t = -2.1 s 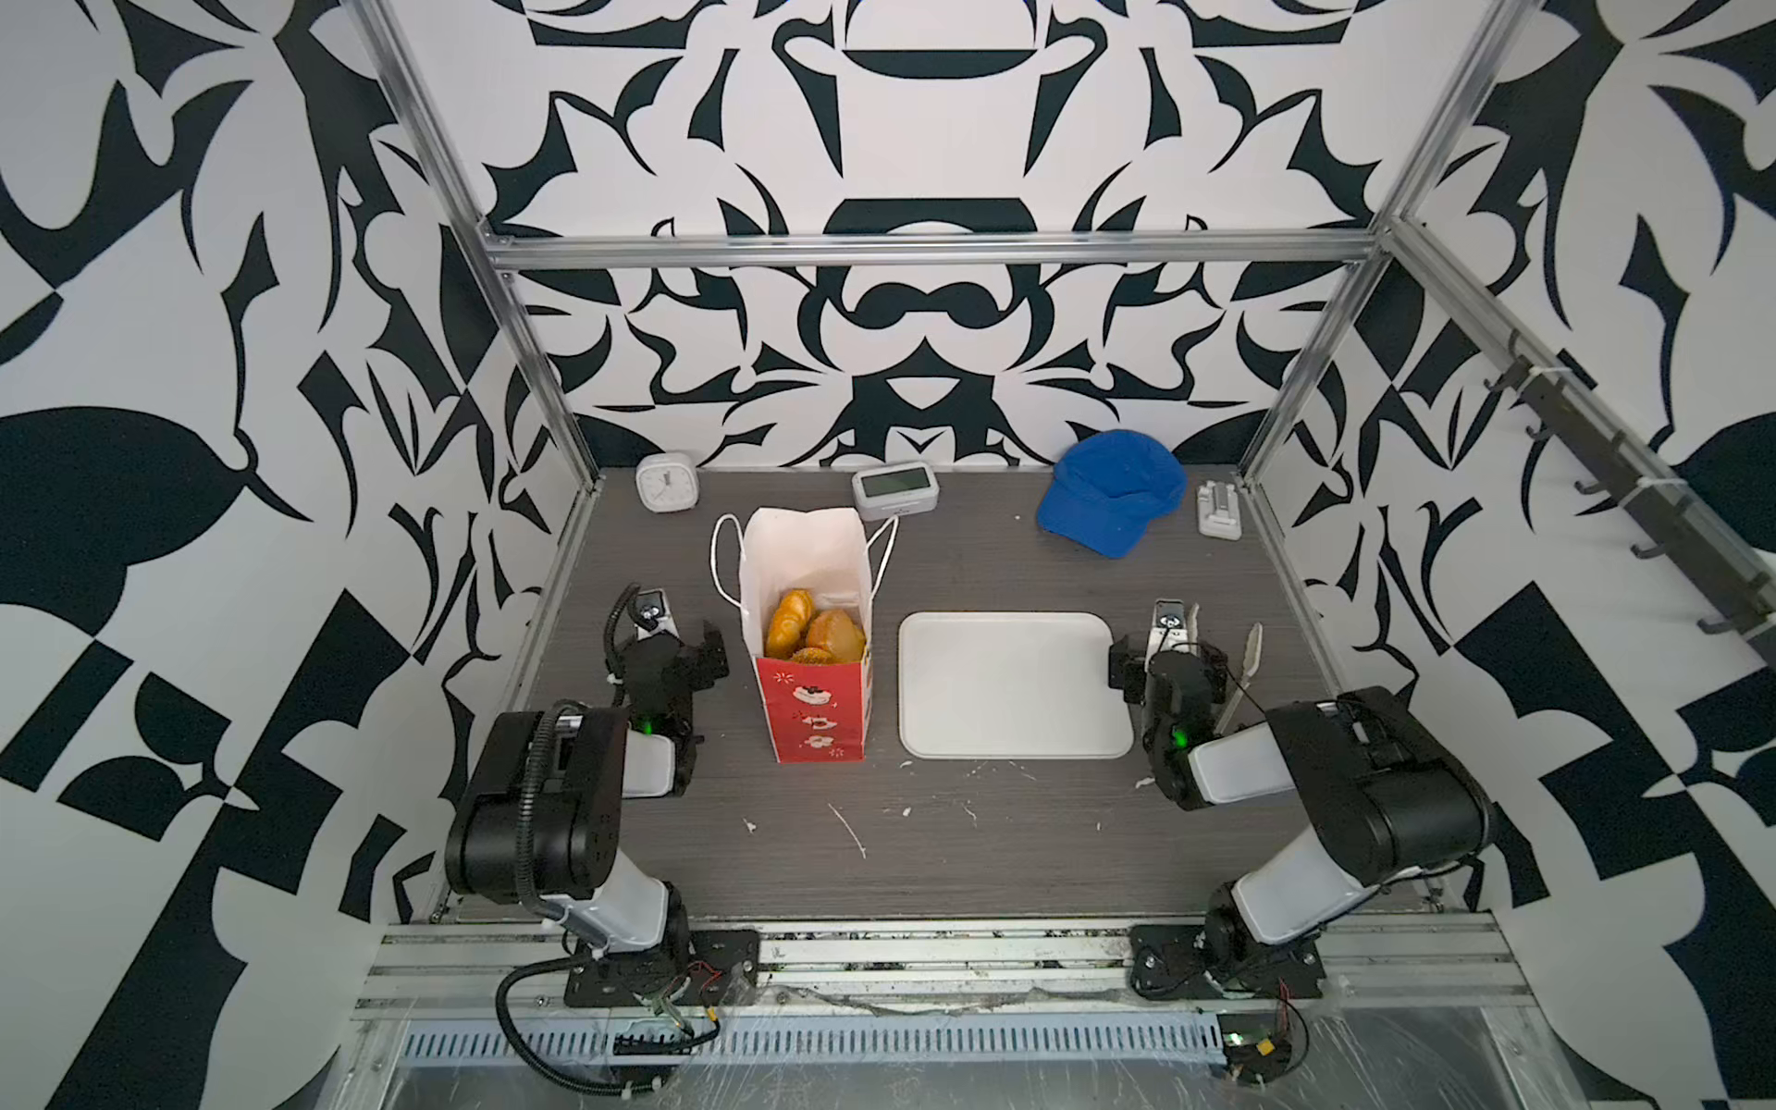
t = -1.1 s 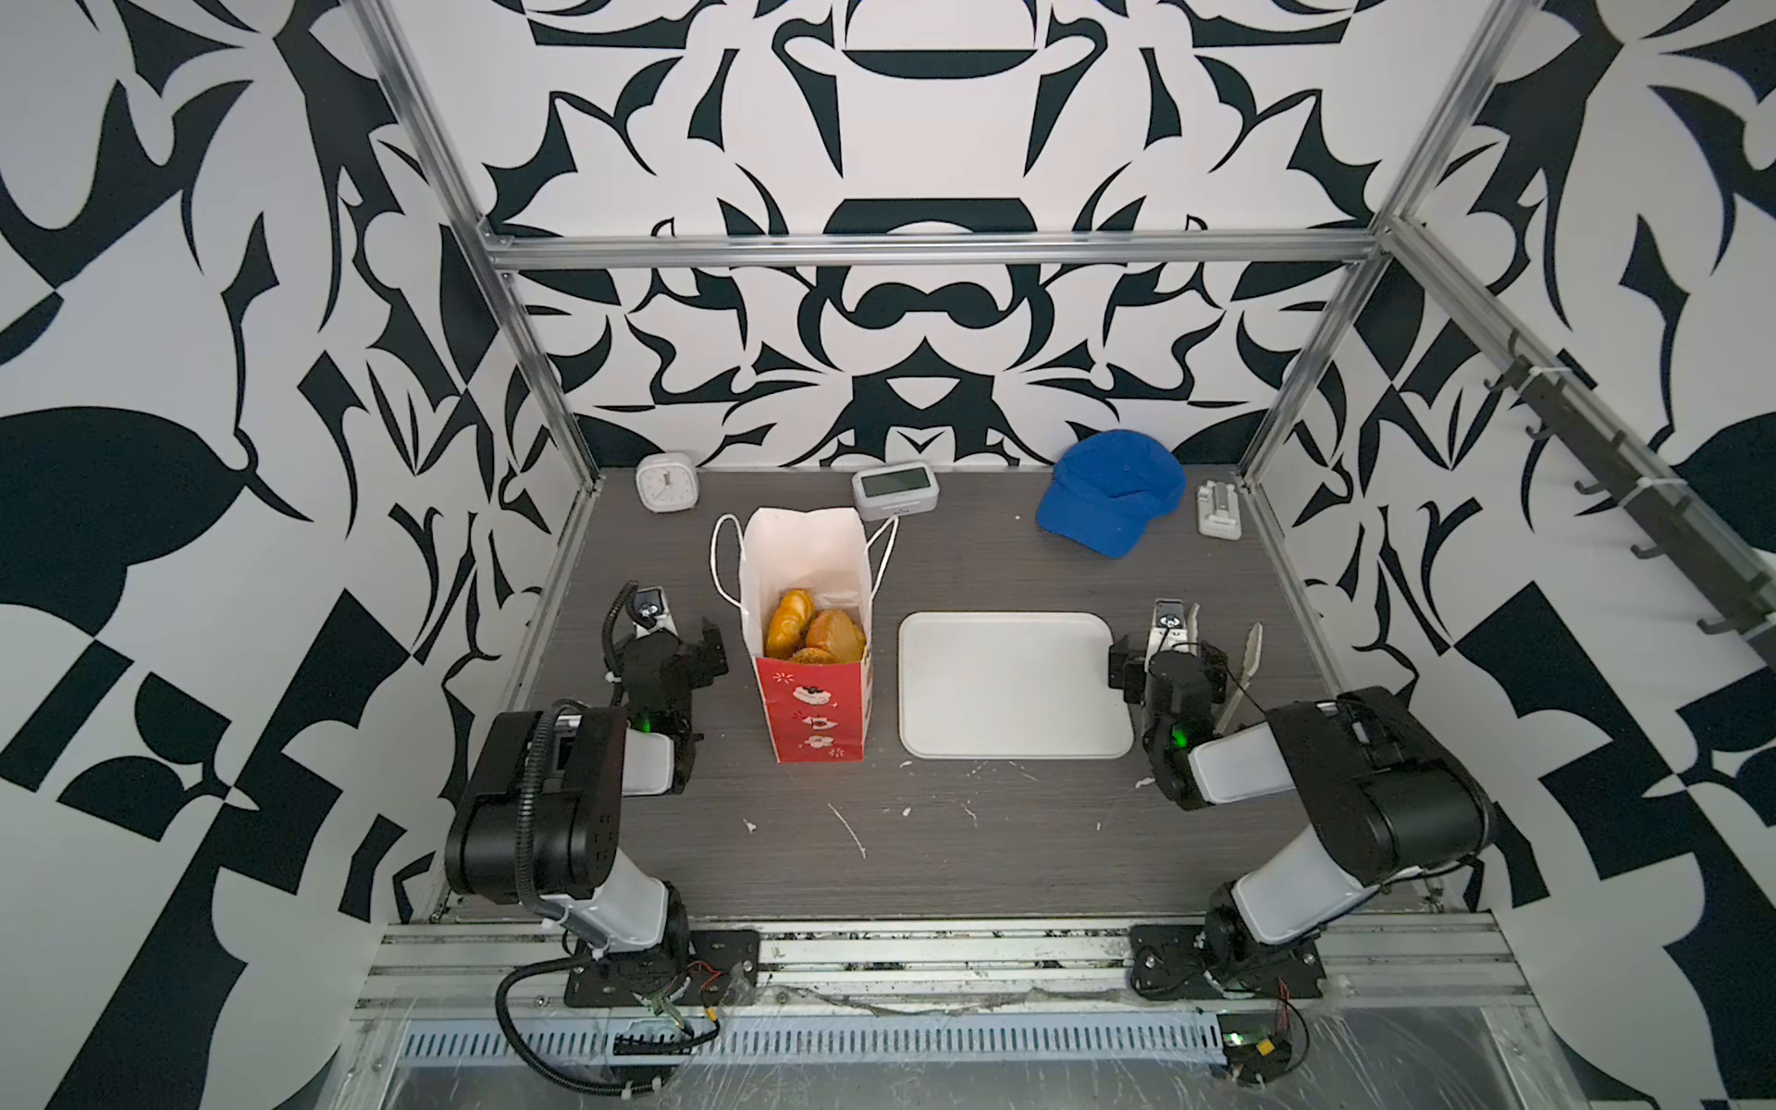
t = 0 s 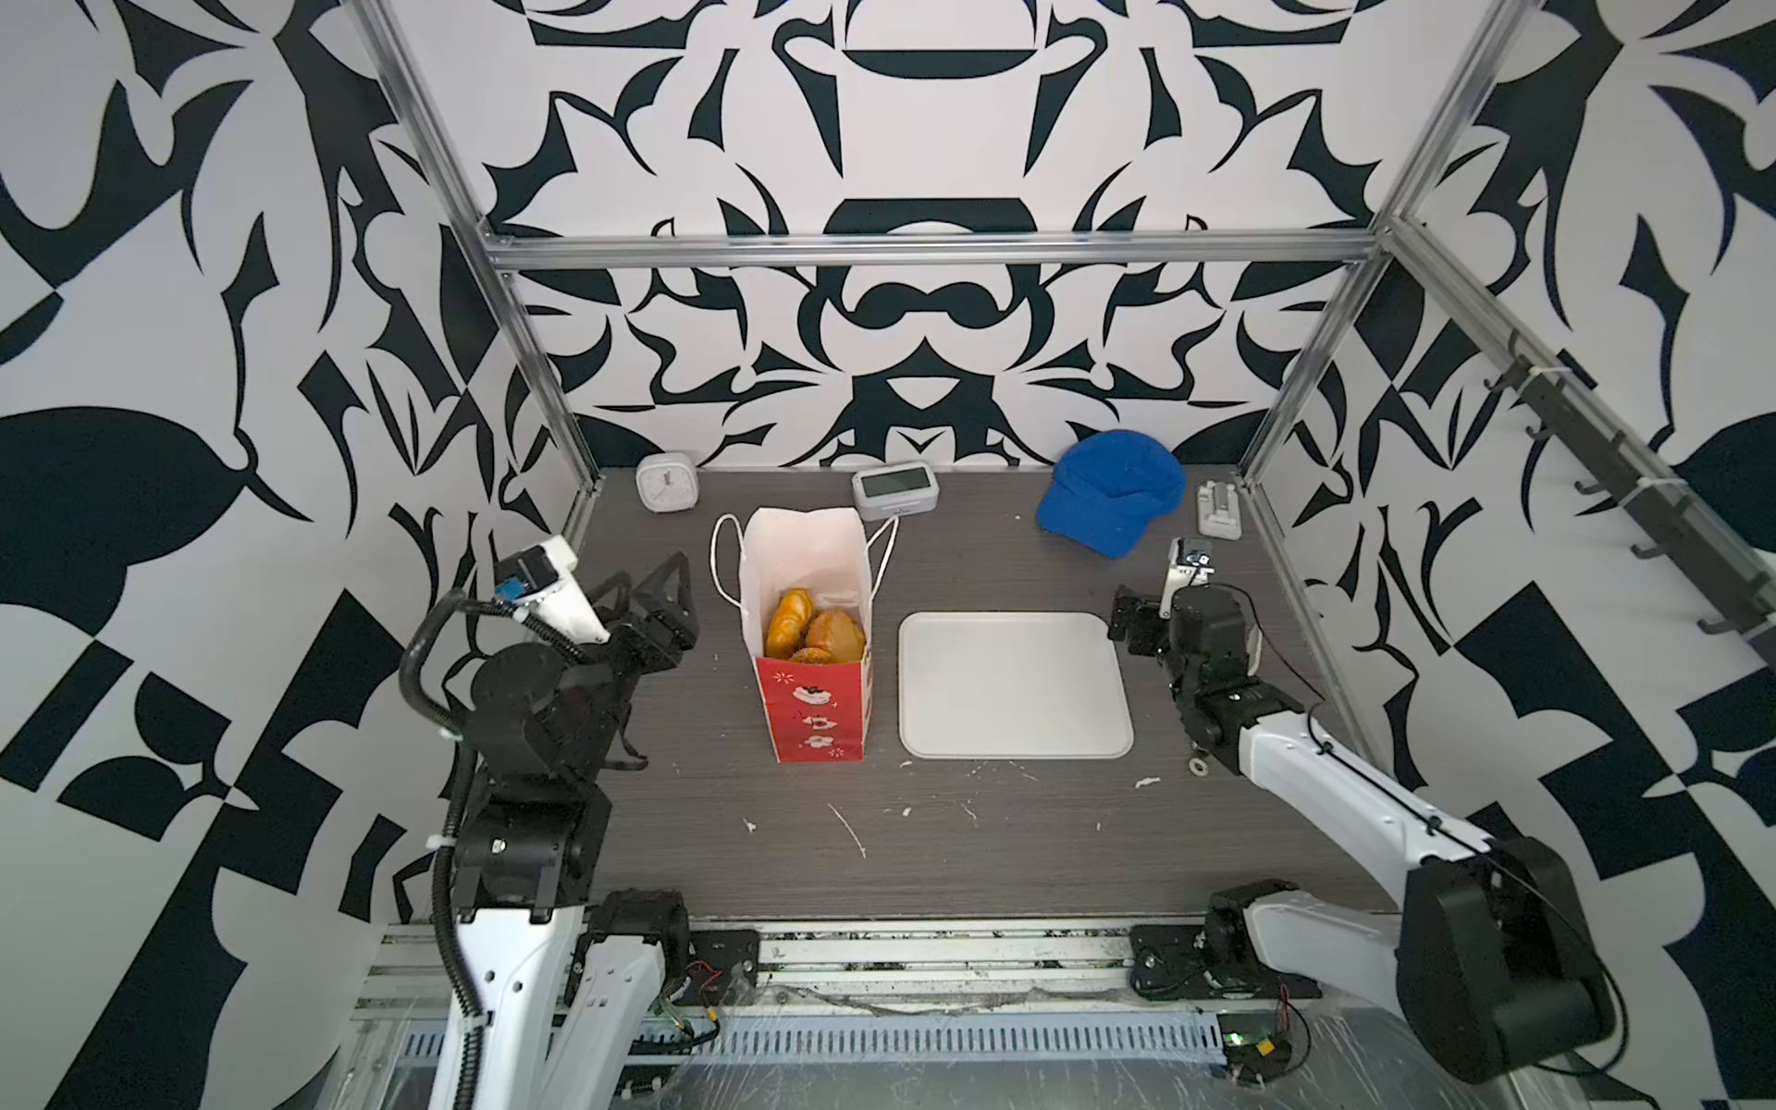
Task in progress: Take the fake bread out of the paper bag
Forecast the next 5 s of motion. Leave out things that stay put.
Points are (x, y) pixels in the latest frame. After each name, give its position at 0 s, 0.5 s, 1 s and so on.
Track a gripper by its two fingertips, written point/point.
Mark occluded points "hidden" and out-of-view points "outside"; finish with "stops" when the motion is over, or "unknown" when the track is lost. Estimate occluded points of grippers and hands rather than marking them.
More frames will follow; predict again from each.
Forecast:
red and white paper bag: (810, 635) (810, 635) (810, 635) (809, 627) (799, 587) (795, 568) (798, 567) (807, 574) (823, 619) (811, 619) (799, 604)
oval yellow bread loaf: (835, 638) (835, 638) (835, 638) (832, 635) (804, 609) (787, 601) (779, 608) (782, 621) (811, 650) (833, 655) hidden
orange croissant: (813, 655) (813, 655) (813, 655) (812, 649) (805, 602) (808, 586) (819, 597) (829, 610) (841, 633) hidden hidden
golden bread roll: (788, 622) (788, 622) (788, 622) (787, 616) (780, 572) (784, 554) (798, 557) (812, 563) (838, 586) hidden hidden
robot's left gripper: (635, 574)/(691, 558) (730, 599)/(781, 589) (729, 583)/(769, 575) (752, 565)/(754, 565) (767, 493)/(768, 494) (775, 482)/(776, 482) (791, 498)/(792, 498) (805, 509)/(806, 510) (856, 554)/(858, 554) (873, 576)/(875, 577) (869, 569)/(871, 570)
robot's right gripper: (1122, 590)/(1195, 598) (1110, 602)/(1181, 607) (1106, 604)/(1176, 610) (1100, 612)/(1169, 616) (1097, 614)/(1166, 617) (1090, 614)/(1157, 617) (1060, 620)/(1118, 621) (919, 684)/(962, 665) (995, 631)/(1055, 613) (1086, 626)/(1152, 628) (1147, 655)/(1220, 675)

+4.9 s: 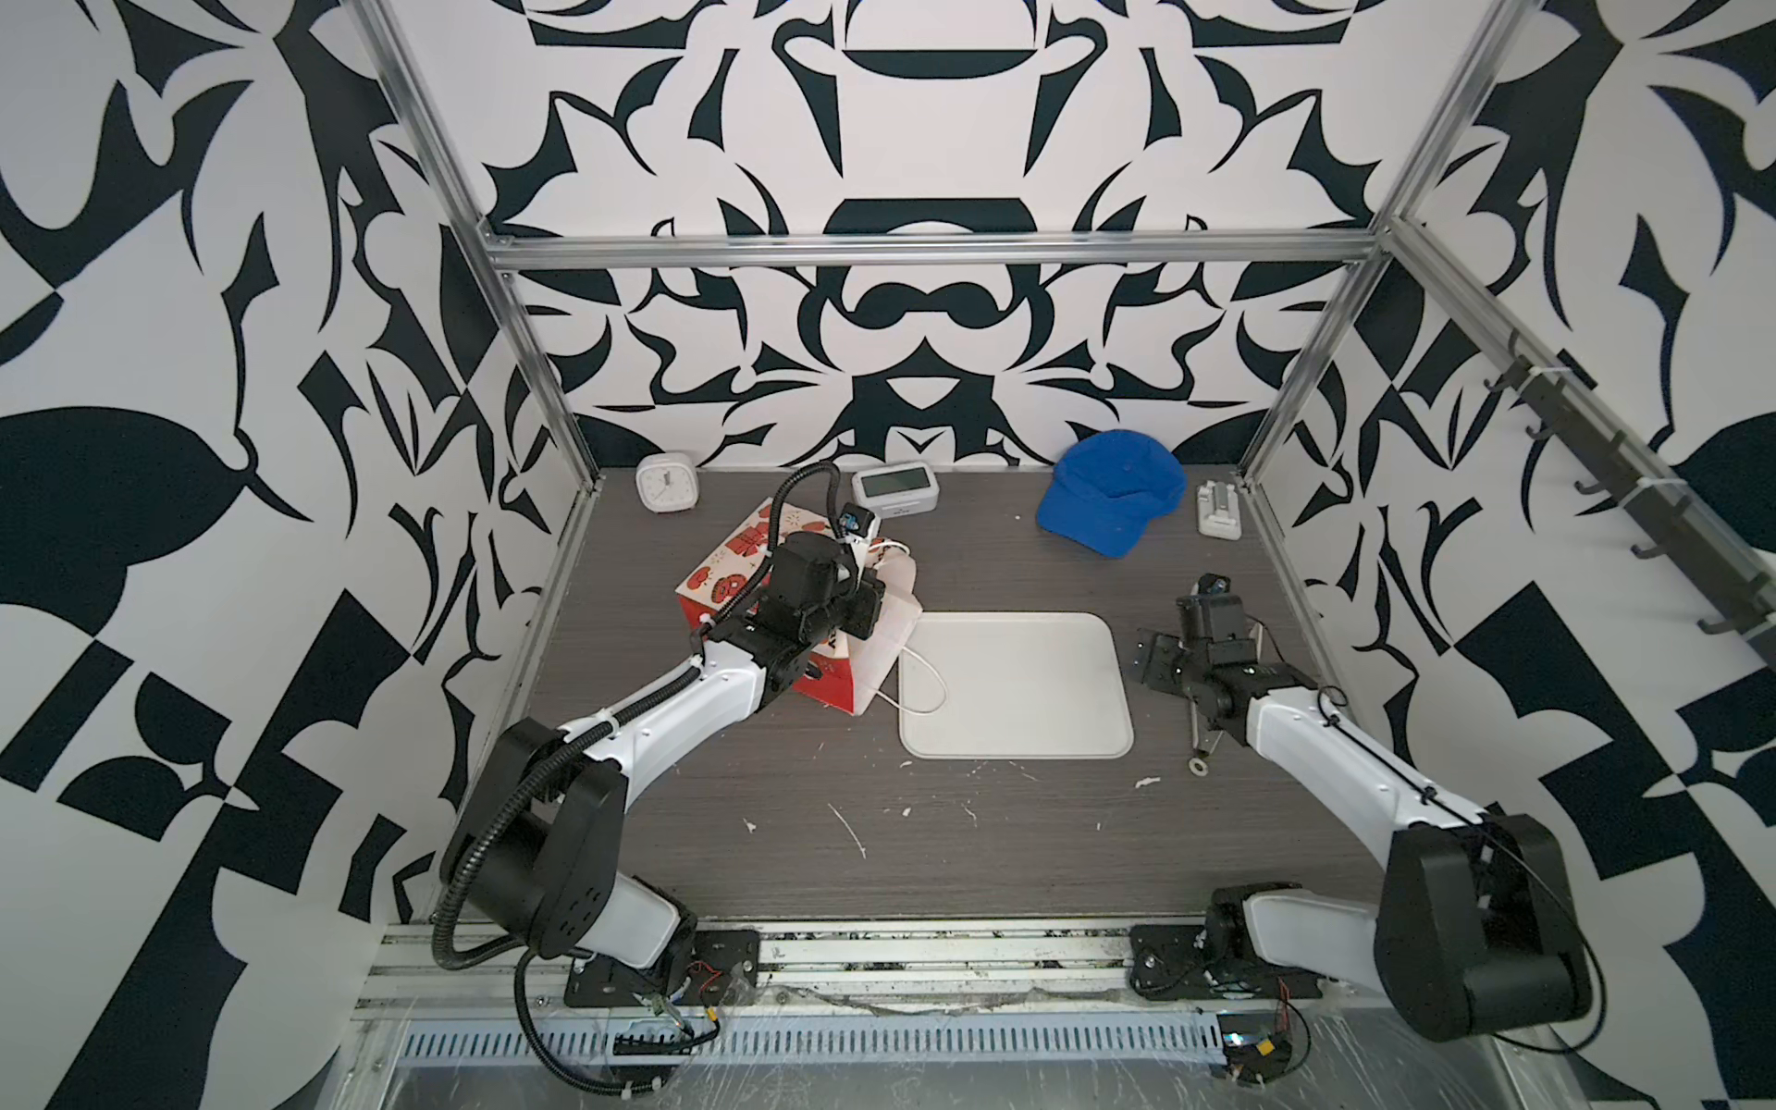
metal tongs with cream tips: (1215, 685) (1215, 685) (1215, 685) (1211, 685) (1210, 687) (1152, 657) (986, 682) (914, 704) (891, 694) stops
robot's right gripper: (1143, 652)/(1215, 671) (1174, 678)/(1248, 706) (1173, 708)/(1242, 742) (1175, 704)/(1229, 732) (1197, 705)/(1210, 713) (1159, 684)/(1173, 688) (974, 715)/(984, 710) (917, 740)/(926, 735) (896, 719)/(909, 714) stops

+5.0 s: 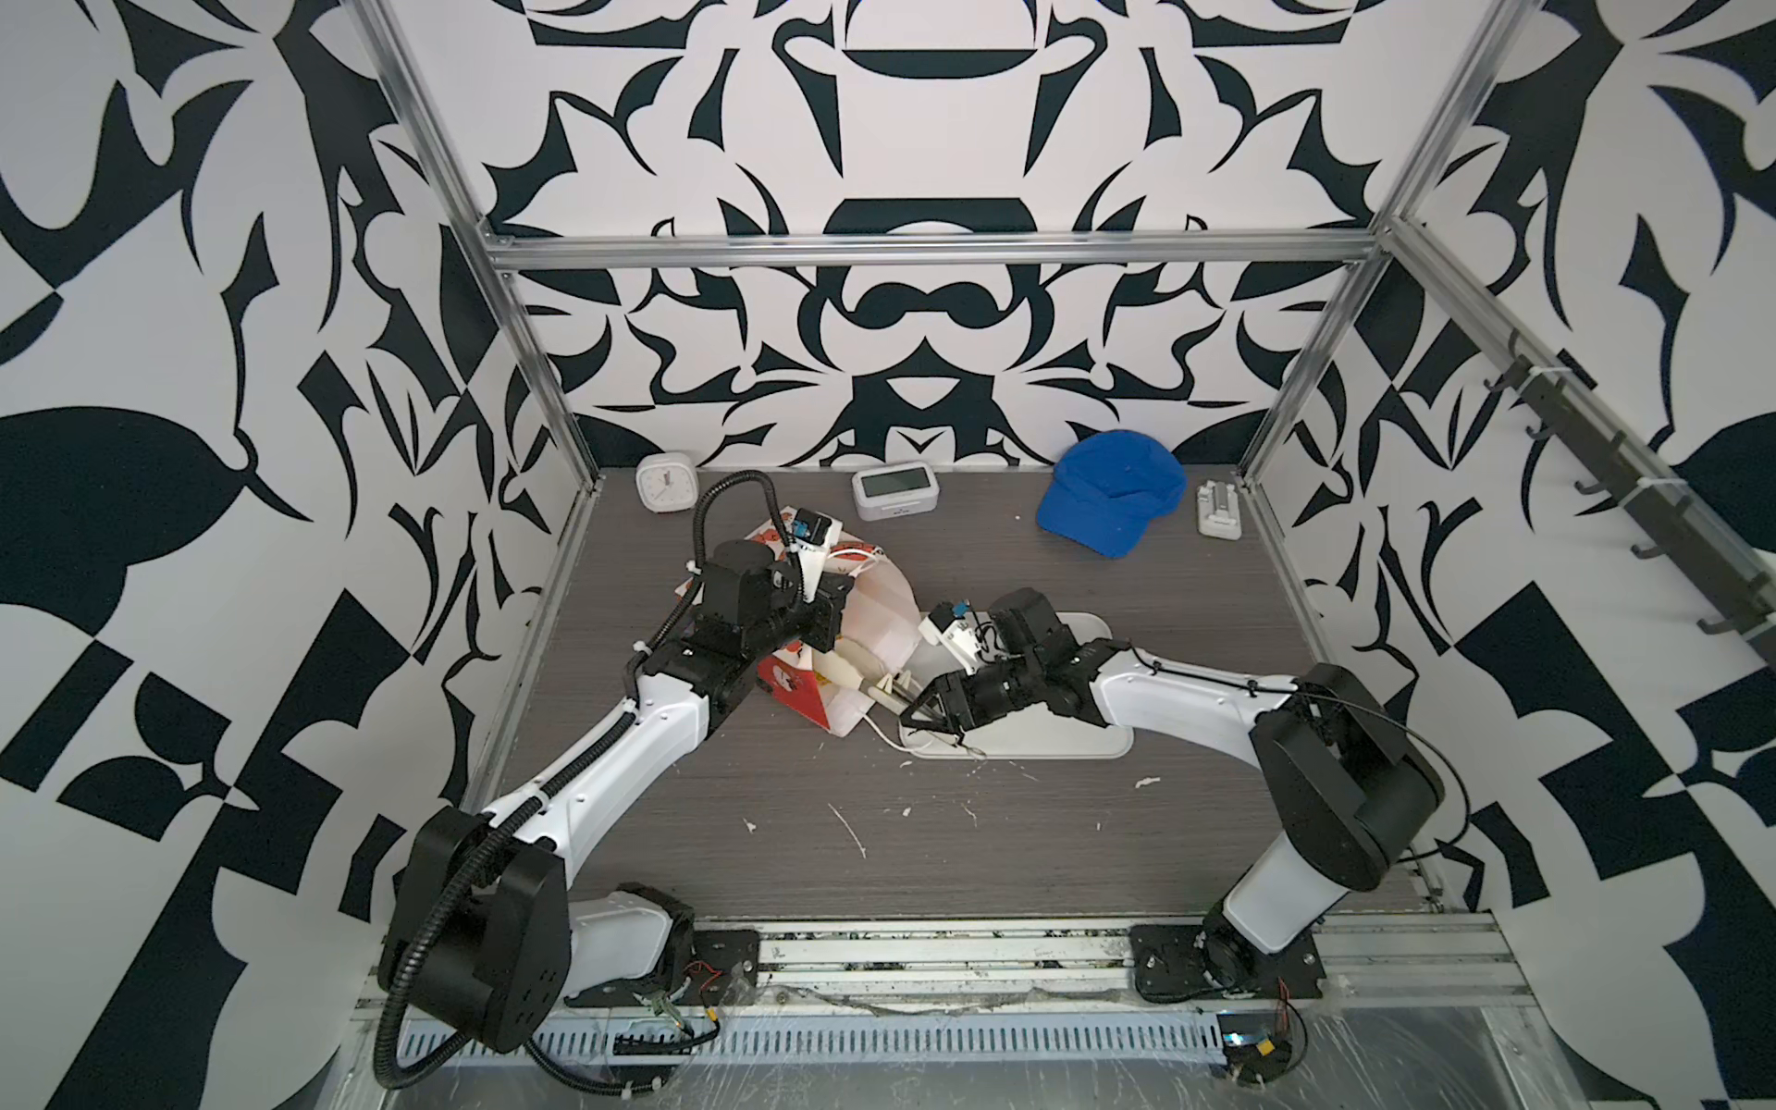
red and white paper bag: (805, 616) (803, 618) (802, 615) (802, 609) (801, 592) (796, 589) (788, 593) (779, 597) stops
oval yellow bread loaf: (810, 652) (808, 654) (809, 652) (820, 647) (853, 638) (877, 628) (910, 615) (946, 620) (971, 635) (989, 658) (996, 670)
metal tongs with cream tips: (888, 691) (877, 695) (872, 697) (897, 697) (950, 699) (976, 692) (1007, 683) (1030, 699) (1046, 724) (1064, 756) (1076, 781)
robot's left gripper: (853, 582)/(854, 583) (855, 583)/(856, 584) (858, 584)/(860, 585) (854, 577)/(855, 577) (843, 568)/(844, 568) (843, 568)/(845, 569) (837, 569)/(839, 570) (829, 567)/(831, 567) stops
robot's right gripper: (902, 721)/(919, 716) (893, 718)/(908, 712) (890, 720)/(897, 717) (917, 722)/(924, 718) (972, 724)/(980, 720) (988, 708)/(996, 705) (1017, 708)/(1025, 707) (1044, 723)/(1052, 723) (1050, 746)/(1058, 748) (1064, 772)/(1072, 777) (1071, 805)/(1087, 815)

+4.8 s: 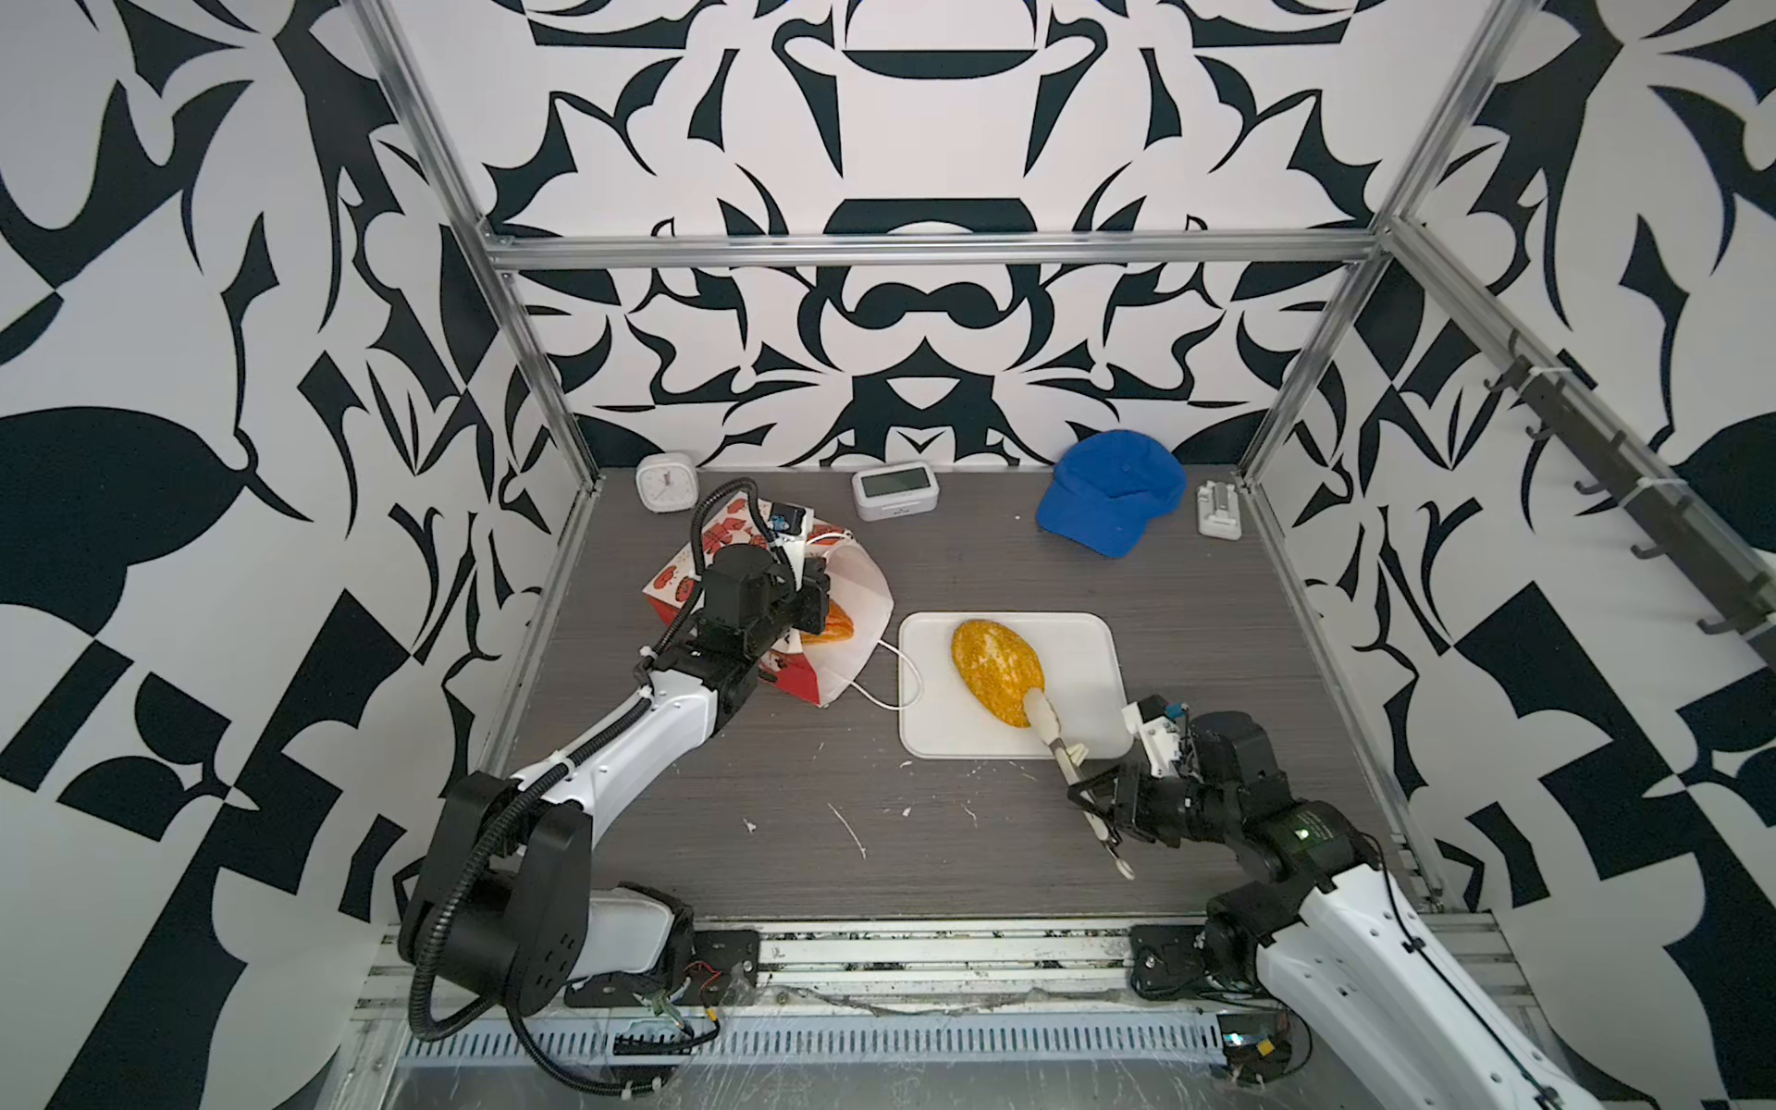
metal tongs with cream tips: (1074, 777) (1075, 785) (1013, 742) (950, 700) (918, 675) (904, 663) (890, 653) (879, 650) (876, 645) (894, 640) (923, 655)
robot's right gripper: (1070, 795)/(1079, 800) (1077, 814)/(1094, 824) (1068, 765)/(1082, 773) (958, 721)/(972, 720) (925, 682)/(943, 669) (923, 682)/(940, 665) (909, 671)/(925, 654) (899, 674)/(908, 664) (900, 665)/(908, 654) (913, 650)/(922, 638) (950, 682)/(959, 670)

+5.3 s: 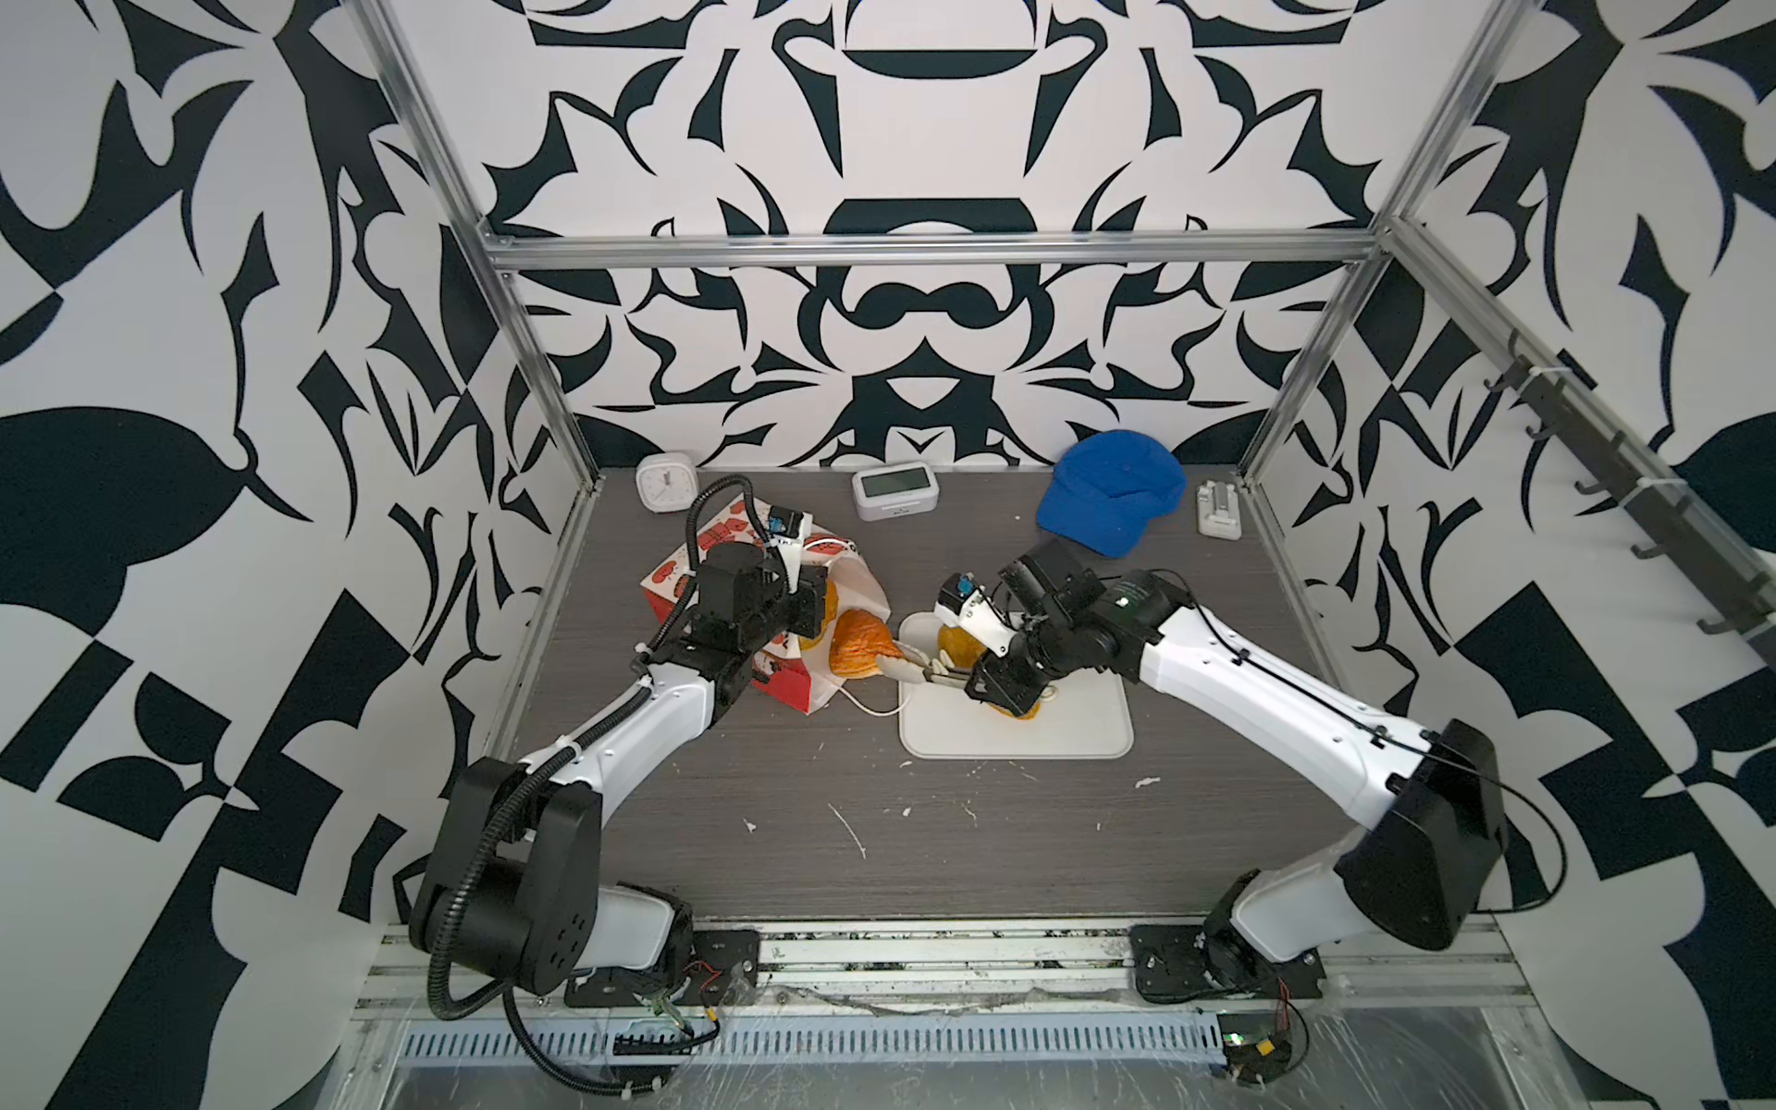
orange croissant: (863, 644) (912, 618) (1016, 597) (1084, 631) (1075, 656) stops
metal tongs with cream tips: (943, 674) (1000, 675) (1088, 687) (1134, 728) (1124, 743) (1122, 748) (1119, 740) (1103, 721) (1024, 693) (906, 662) (878, 644)
robot's right gripper: (969, 692)/(978, 680) (1010, 701)/(1021, 689) (1103, 708)/(1120, 700) (1137, 760)/(1155, 758) (1113, 767)/(1131, 765) (1110, 772)/(1131, 772) (1111, 770)/(1138, 770) (1107, 750)/(1136, 749) (1015, 717)/(1037, 710) (894, 666)/(914, 656) (880, 658)/(904, 648)

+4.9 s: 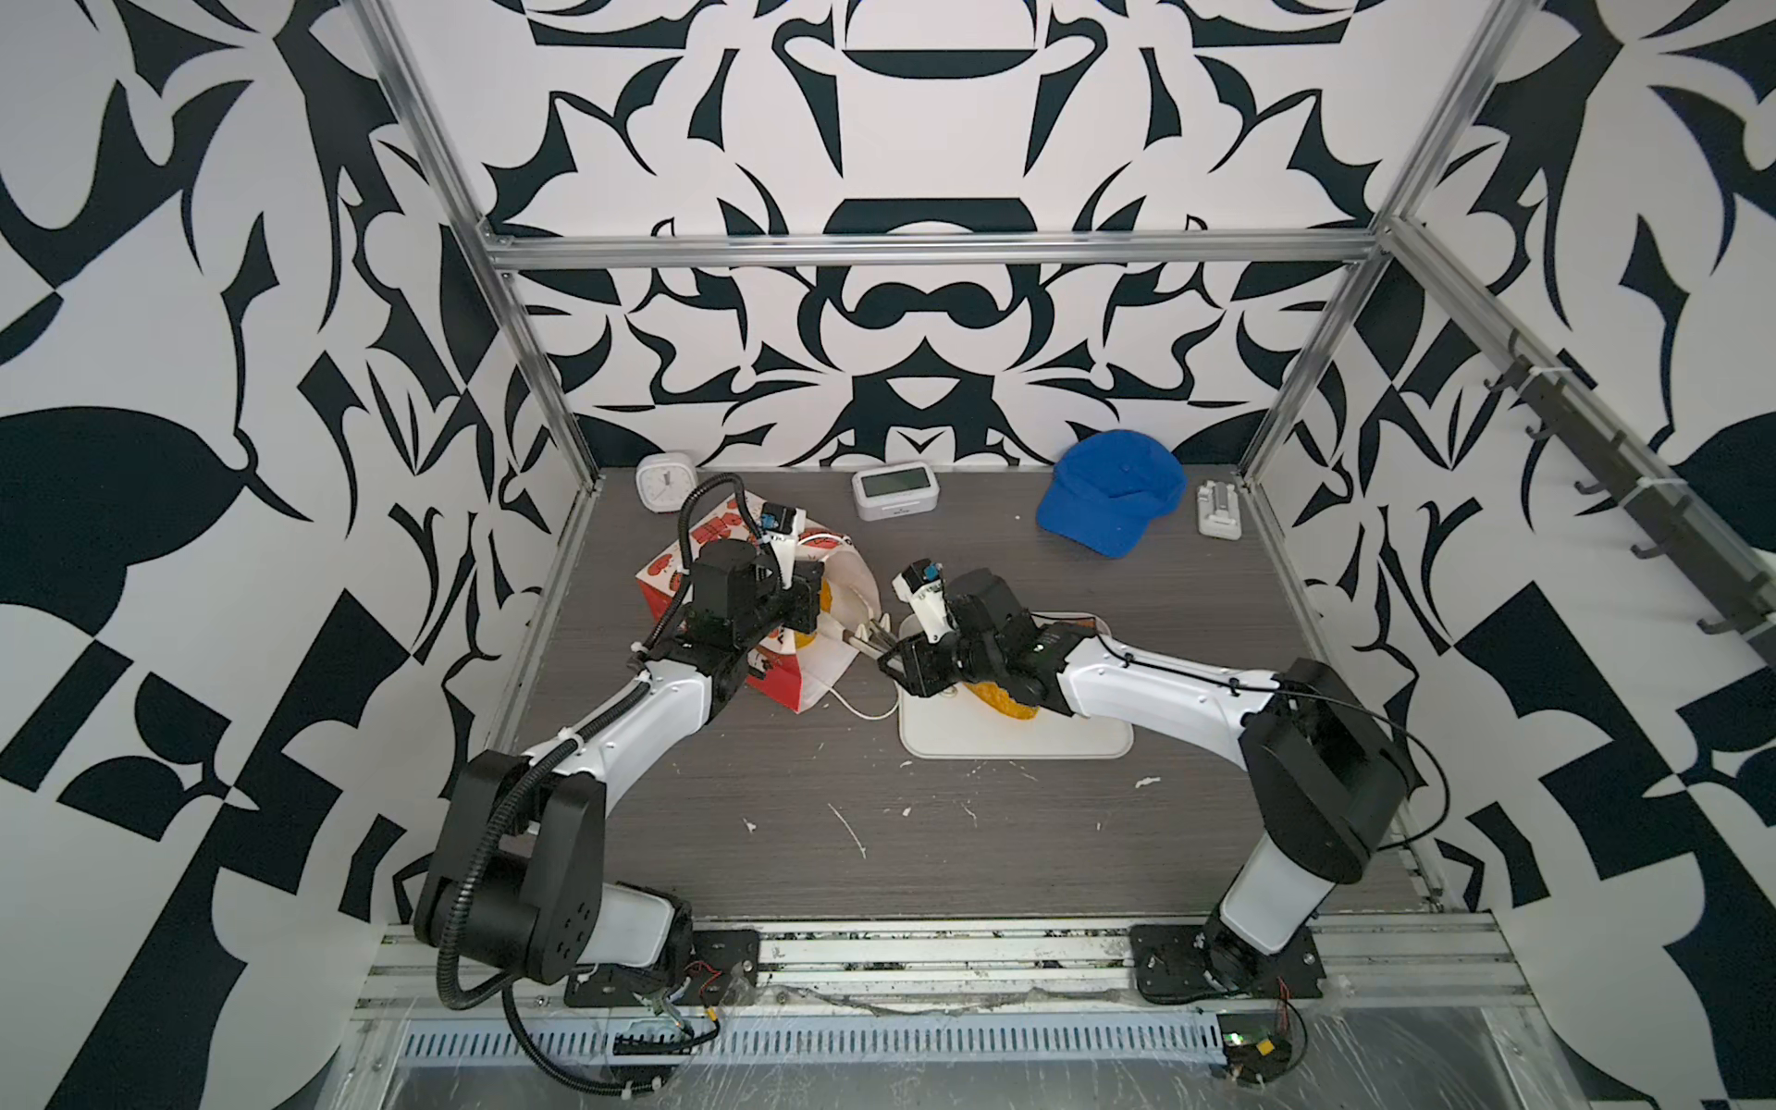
robot's right gripper: (880, 662)/(903, 652) (872, 641)/(896, 631) (864, 631)/(885, 624) (868, 630)/(889, 624) (871, 627)/(893, 621) (872, 626)/(895, 621) (868, 636)/(890, 633) (865, 640)/(880, 638) (873, 636)/(886, 634) (886, 643)/(898, 642) (880, 648)/(891, 647)

